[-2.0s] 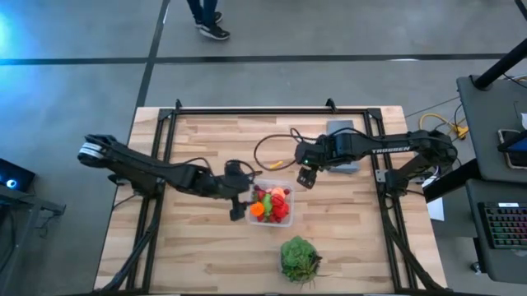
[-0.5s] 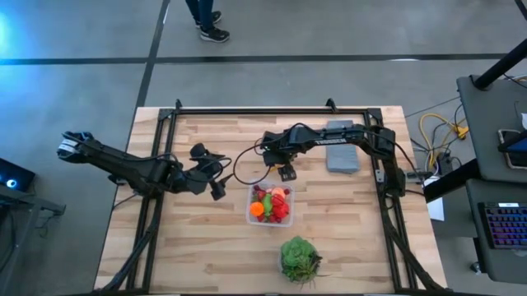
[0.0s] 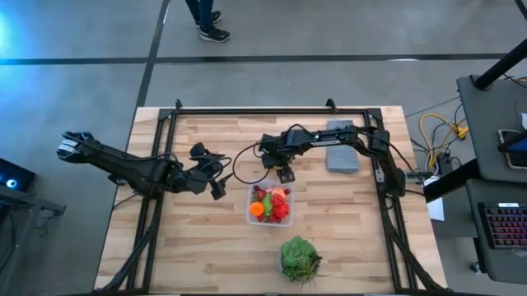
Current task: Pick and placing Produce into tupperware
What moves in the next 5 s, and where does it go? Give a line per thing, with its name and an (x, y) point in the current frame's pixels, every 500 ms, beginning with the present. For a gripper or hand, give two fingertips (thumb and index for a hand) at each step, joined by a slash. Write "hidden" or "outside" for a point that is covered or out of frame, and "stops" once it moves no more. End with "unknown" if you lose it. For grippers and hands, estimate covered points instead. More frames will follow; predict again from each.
small yellow banana: (276, 164) (276, 164) hidden hidden hidden hidden (269, 189) stops
robot's left gripper: (224, 155)/(233, 171) (224, 154)/(232, 170) (223, 154)/(232, 169) (223, 153)/(231, 169) (217, 149)/(225, 165) (217, 150)/(226, 166) (220, 155)/(228, 170) (221, 152)/(228, 167) (228, 169)/(228, 187) (209, 163)/(206, 180) (199, 164)/(194, 180)
robot's right gripper: (279, 172)/(276, 162) (278, 171)/(276, 163) (278, 170)/(277, 166) (279, 166)/(278, 165) (277, 161)/(277, 160) (276, 191)/(276, 191) (277, 194)/(278, 189) (272, 184)/(276, 176) (289, 187)/(291, 179) (322, 176)/(321, 170) (336, 173)/(334, 167)

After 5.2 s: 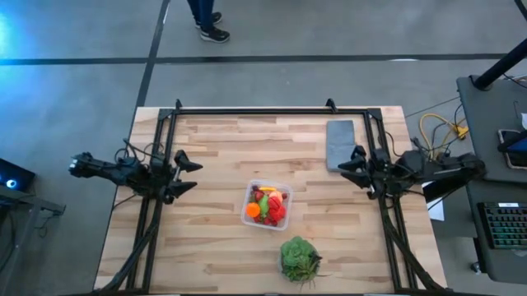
smartphone: (514, 149) (514, 149) (514, 149) (514, 149) (514, 149) (514, 149) (514, 149) (514, 149) (514, 149) (514, 153) (515, 160)
human hand: outside outside outside outside outside outside outside outside (524, 175)/(516, 169) (521, 180)/(508, 172) (524, 192)/(517, 188)

